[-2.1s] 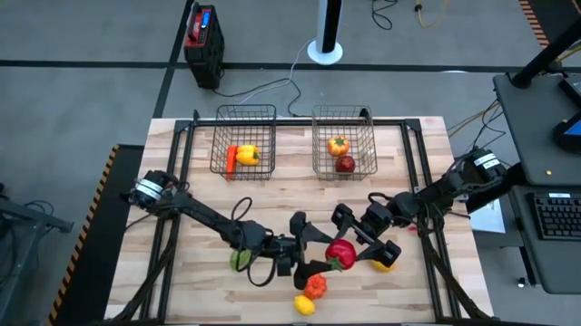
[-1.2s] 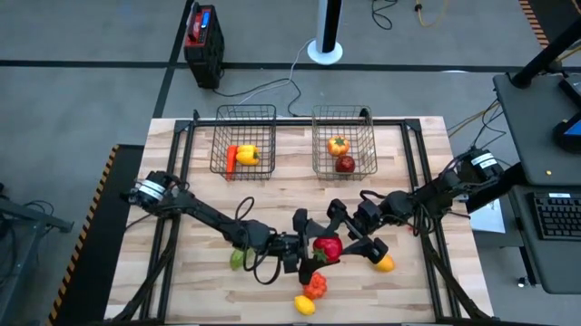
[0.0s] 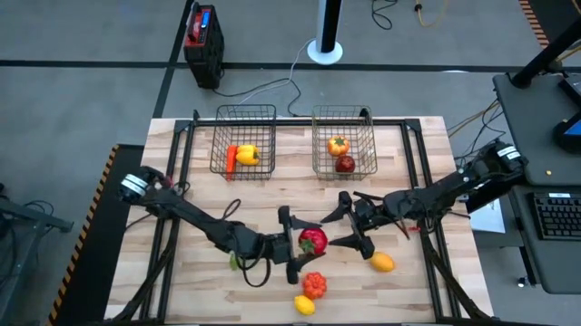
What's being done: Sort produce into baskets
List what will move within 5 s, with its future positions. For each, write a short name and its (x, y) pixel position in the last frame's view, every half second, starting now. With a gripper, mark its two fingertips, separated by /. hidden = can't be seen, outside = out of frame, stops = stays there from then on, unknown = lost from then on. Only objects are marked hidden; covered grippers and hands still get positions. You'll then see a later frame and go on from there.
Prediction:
red fruit with green leaves: (313, 241) (292, 239) (290, 244) (293, 247) (293, 247) (293, 244) (301, 229) (317, 191) (333, 154) (339, 133) (344, 118)
robot's left gripper: (322, 228)/(326, 252) (304, 230)/(302, 253) (303, 236)/(300, 258) (305, 240)/(302, 262) (307, 242)/(303, 264) (308, 235)/(304, 261) (297, 222)/(294, 250) (276, 197)/(279, 224) (275, 206)/(277, 232) (269, 209)/(272, 234) (268, 204)/(272, 228)
robot's right gripper: (328, 241)/(321, 222) (320, 251)/(315, 229) (306, 254)/(302, 235) (300, 255)/(294, 239) (298, 254)/(293, 240) (298, 253)/(293, 240) (304, 241)/(300, 227) (319, 199)/(319, 184) (330, 162)/(334, 147) (337, 139)/(345, 126) (343, 125)/(352, 114)

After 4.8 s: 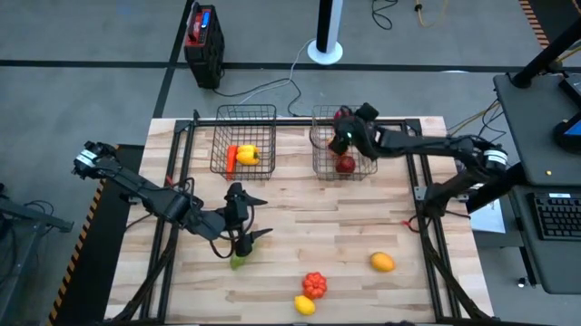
red fruit with green leaves: (344, 118) hidden hidden hidden (348, 133) stops
green cucumber: (241, 257) (241, 257) (241, 257) (241, 257) (243, 255) hidden hidden hidden hidden hidden (255, 135)
robot's left gripper: (268, 204)/(272, 229) (267, 204)/(272, 228) (267, 204)/(272, 228) (267, 204)/(272, 228) (257, 229)/(264, 249) (239, 248)/(251, 266) (240, 242)/(251, 261) (243, 244)/(251, 257) (259, 233)/(264, 245) (256, 152)/(264, 163) (254, 121)/(263, 128)
robot's right gripper: (339, 123)/(349, 112) (342, 130)/(351, 120) (344, 131)/(355, 119) (344, 132)/(356, 119) (336, 149)/(347, 135) (323, 174)/(333, 157) (323, 177)/(332, 160) (322, 178)/(332, 161) (323, 187)/(331, 169) (324, 194)/(332, 176) (327, 196)/(336, 179)

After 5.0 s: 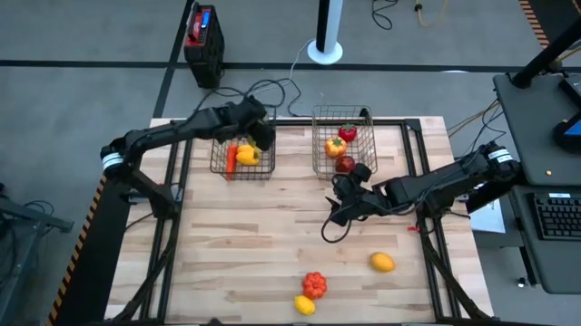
robot's left gripper: (254, 121)/(263, 128) (255, 118)/(264, 124) (253, 118)/(266, 125) (261, 132)/(273, 144) (271, 180)/(281, 197) (268, 203)/(277, 222) (269, 202)/(279, 220) stops
robot's right gripper: (327, 196)/(336, 179) (327, 195)/(336, 179) (327, 196)/(336, 179) (327, 203)/(336, 186) (334, 244)/(341, 229) (361, 284)/(370, 268) (383, 271)/(392, 253) (381, 269)/(388, 252) (379, 267)/(386, 254) (339, 243)/(344, 228) (321, 202)/(327, 187)

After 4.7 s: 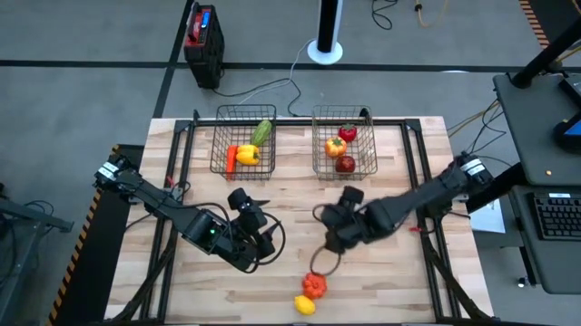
robot's left gripper: (270, 202)/(280, 220) (270, 201)/(281, 219) (270, 201)/(281, 219) (270, 201)/(280, 219) (270, 201)/(280, 219) (270, 201)/(280, 219) (270, 201)/(281, 218) (270, 201)/(281, 218) (270, 201)/(281, 219) (272, 203)/(283, 221) (283, 220)/(288, 240)
robot's right gripper: (327, 223)/(333, 208) (321, 192)/(327, 177) (330, 166)/(337, 152) (348, 149)/(357, 136) (347, 136)/(357, 125) (352, 143)/(361, 132) (351, 144)/(360, 133) (346, 148)/(358, 135) (344, 150)/(356, 137) (343, 178)/(353, 165) (358, 223)/(364, 208)

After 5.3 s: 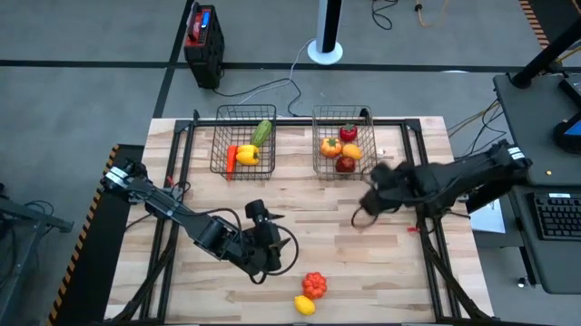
robot's right gripper: (368, 191)/(380, 181) (398, 130)/(401, 129) (396, 132)/(396, 132) (392, 137)/(392, 137) (392, 141)/(392, 142) (388, 140)/(388, 140) (386, 145)/(386, 145) (382, 150)/(382, 151) (384, 139)/(384, 139) (380, 145)/(380, 145) (378, 144)/(378, 144)

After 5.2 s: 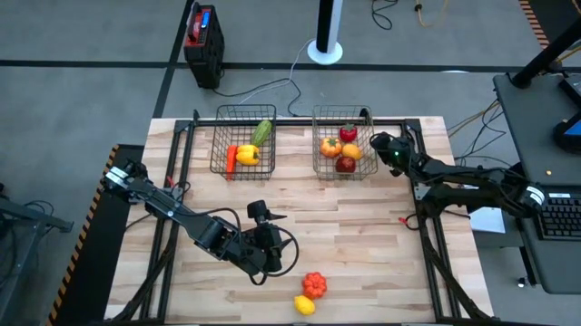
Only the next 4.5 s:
white garlic bulb: hidden hidden hidden hidden (364, 242) (362, 278) (366, 291) stops
robot's right gripper: (377, 144)/(377, 144) (376, 148)/(376, 148) (376, 151)/(376, 151) (380, 158)/(380, 158) (389, 162)/(389, 162) (393, 154)/(393, 154) (394, 144)/(394, 144) (373, 145)/(373, 145) (355, 199)/(355, 199) (374, 256)/(374, 256)

